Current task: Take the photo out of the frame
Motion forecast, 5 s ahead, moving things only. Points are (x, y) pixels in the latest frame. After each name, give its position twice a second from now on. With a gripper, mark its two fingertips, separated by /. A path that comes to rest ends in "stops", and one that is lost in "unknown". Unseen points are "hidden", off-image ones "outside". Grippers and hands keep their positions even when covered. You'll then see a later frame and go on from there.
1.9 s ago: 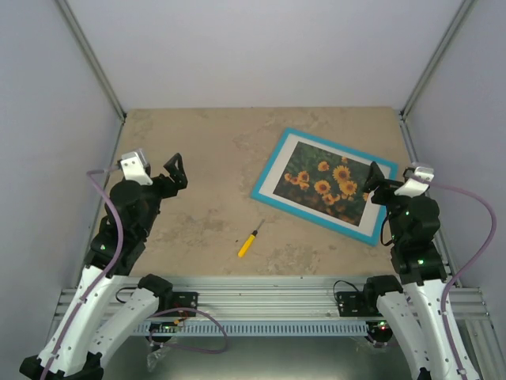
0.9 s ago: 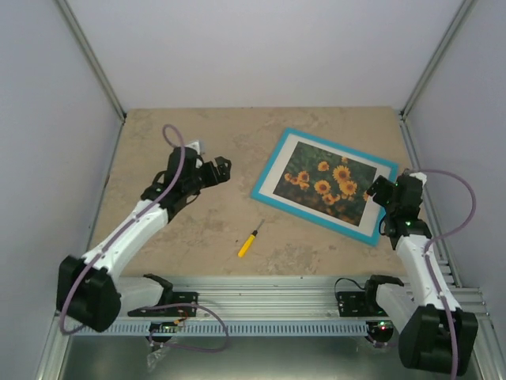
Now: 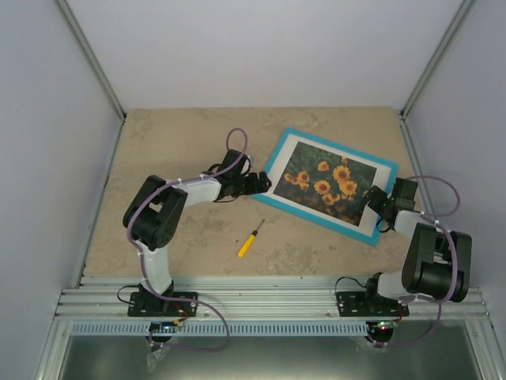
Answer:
blue picture frame with sunflower photo: (327, 182) (319, 179) (293, 170) (284, 168) (281, 168) (277, 167) stops
robot's left gripper: (249, 188)/(271, 184) (247, 190)/(268, 186) (228, 195)/(249, 189) (212, 194)/(235, 186) (207, 186)/(227, 181) (212, 187)/(225, 185) (216, 186)/(223, 185) (217, 186)/(222, 185) (213, 183)/(219, 183) stops
robot's right gripper: (367, 194)/(389, 210) (356, 186)/(379, 199) (331, 171)/(353, 178) (316, 165)/(338, 170) (312, 176)/(336, 177) (286, 187)/(310, 179) (275, 195)/(297, 181) (269, 205)/(288, 185) (264, 210)/(277, 187) (266, 205)/(274, 185) (268, 195)/(271, 184)

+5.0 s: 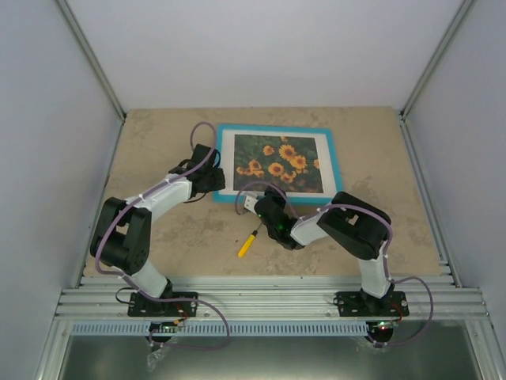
blue picture frame with sunflower photo: (277, 163) (281, 162) (288, 156) (285, 120) (327, 119) (329, 142) (316, 159) (301, 167) (293, 169) stops
robot's left gripper: (214, 181)/(220, 180) (211, 166)/(221, 163) (188, 152)/(212, 142) (182, 154)/(207, 144) (196, 159)/(220, 150) (205, 162)/(228, 154) (214, 176)/(234, 165) (228, 191)/(244, 178) (238, 196)/(247, 184) (236, 194)/(243, 182) (235, 191)/(241, 180)
robot's right gripper: (268, 194)/(271, 184) (272, 187)/(273, 183) (278, 173)/(281, 169) (292, 141)/(297, 137) (337, 124)/(344, 124) (345, 154)/(348, 156) (336, 175)/(337, 178) (319, 178)/(319, 182) (307, 184)/(310, 194) (302, 178)/(314, 195) (307, 183)/(326, 196)

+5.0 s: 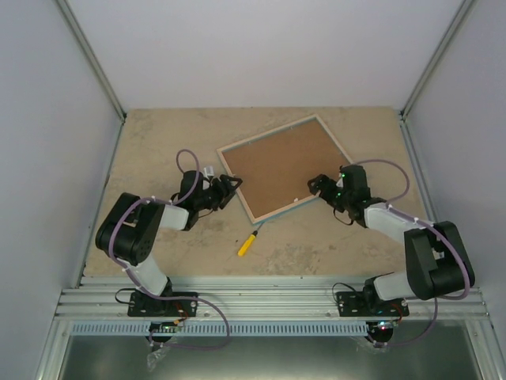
blue picture frame with sunflower photo: (289, 167) (289, 167) (289, 167) (272, 168) (265, 176) stops
robot's left gripper: (234, 192)/(241, 180) (225, 191)/(238, 180) (224, 193)/(239, 182) (216, 187)/(234, 177) (204, 189)/(224, 180) (204, 186)/(225, 178) (222, 203)/(246, 200) (232, 234)/(253, 237) (239, 244)/(250, 247) (246, 246)/(252, 248) (248, 245)/(253, 247)
robot's right gripper: (309, 182)/(329, 195) (339, 149)/(360, 160) (338, 160)/(359, 168) (321, 173)/(342, 178) (310, 193)/(332, 195) (314, 186)/(337, 187) (315, 191)/(338, 191) stops

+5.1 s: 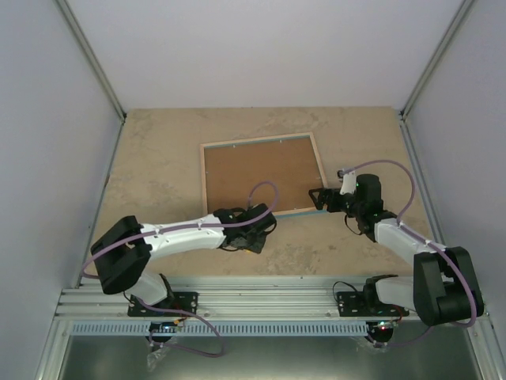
yellow-handled screwdriver: (259, 235) hidden hidden hidden (289, 203) (288, 203) (289, 204) (289, 205) (285, 203) (281, 202) (267, 197)
robot's left gripper: (252, 238)/(257, 240) (265, 214)/(270, 216) (278, 214)/(282, 216) (281, 216)/(286, 218) (279, 215)/(287, 220) (271, 210)/(287, 219) (276, 205)/(290, 212) (284, 209)/(293, 213) (287, 210)/(290, 212) (282, 209)/(285, 210) (263, 199)/(266, 200)
robot's right gripper: (310, 192)/(331, 190) (293, 199)/(304, 194) (287, 204)/(293, 202) (286, 201)/(288, 201) (287, 199)/(288, 199) (287, 197)/(288, 198) (288, 200)/(289, 201) (290, 199)/(290, 201) (290, 199)/(290, 201) (292, 194)/(295, 198) (306, 170)/(320, 172)

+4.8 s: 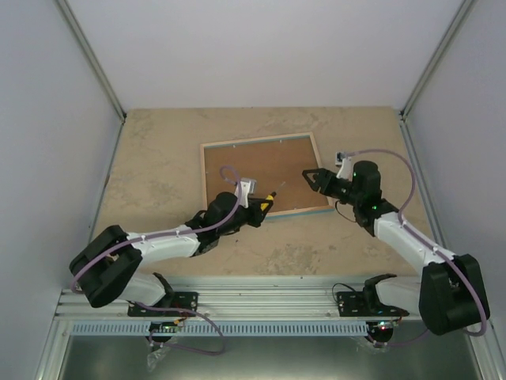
blue picture frame with sunflower photo: (262, 178) (262, 178) (261, 178) (257, 179) (237, 197) (229, 203) (227, 203) (226, 203) (226, 203) (226, 203) (237, 196)
yellow-handled screwdriver: (271, 197) (263, 199) (264, 202) (267, 205) (270, 212) (271, 219) (272, 218) (273, 214) (272, 212) (271, 211) (265, 208)
robot's left gripper: (268, 201)/(272, 202) (261, 202)/(264, 202) (261, 206)/(265, 206) (264, 208)/(267, 209) (268, 216)/(271, 217) (267, 223)/(271, 223) (271, 223)/(274, 223) (272, 217)/(276, 218) (272, 215)/(276, 216) (270, 214)/(274, 214) (260, 211)/(263, 211)
robot's right gripper: (304, 172)/(314, 176) (314, 179)/(330, 179) (317, 187)/(328, 186) (320, 188)/(324, 187) (300, 203)/(304, 203) (291, 213)/(295, 214) (290, 213)/(294, 214) (289, 213)/(292, 213) (289, 213)/(292, 213) (289, 213)/(292, 213) (293, 212)/(297, 212)

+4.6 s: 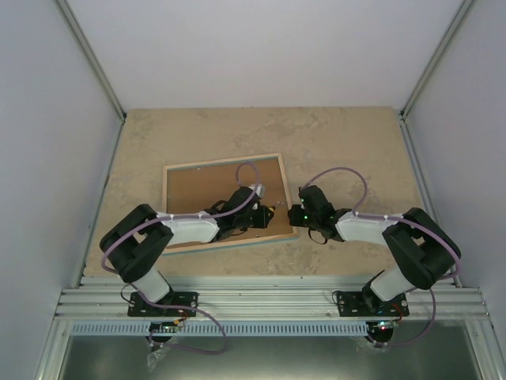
blue picture frame with sunflower photo: (226, 203) (241, 193) (256, 184) (263, 180) (248, 183) (234, 185) (232, 185) (232, 185) (230, 187) (224, 195) (220, 197)
yellow-handled screwdriver: (270, 211) (263, 207) (255, 204) (250, 200) (244, 199) (237, 198) (236, 197) (236, 202) (242, 203) (248, 208) (252, 210)
robot's left gripper: (269, 214)/(272, 214) (255, 211)/(259, 211) (250, 207)/(254, 206) (248, 203)/(252, 203) (246, 201)/(250, 201) (236, 201)/(240, 200) (234, 201)/(237, 201) (236, 205)/(239, 204) (241, 207)/(244, 207) (247, 212)/(251, 212) (251, 214)/(254, 214)
robot's right gripper: (289, 213)/(292, 213) (298, 211)/(301, 212) (315, 209)/(319, 210) (304, 216)/(316, 219) (282, 233)/(295, 233) (246, 242)/(261, 238) (273, 191)/(290, 186) (282, 172)/(296, 168) (281, 180)/(294, 175) (278, 203)/(289, 199) (274, 204)/(284, 199)

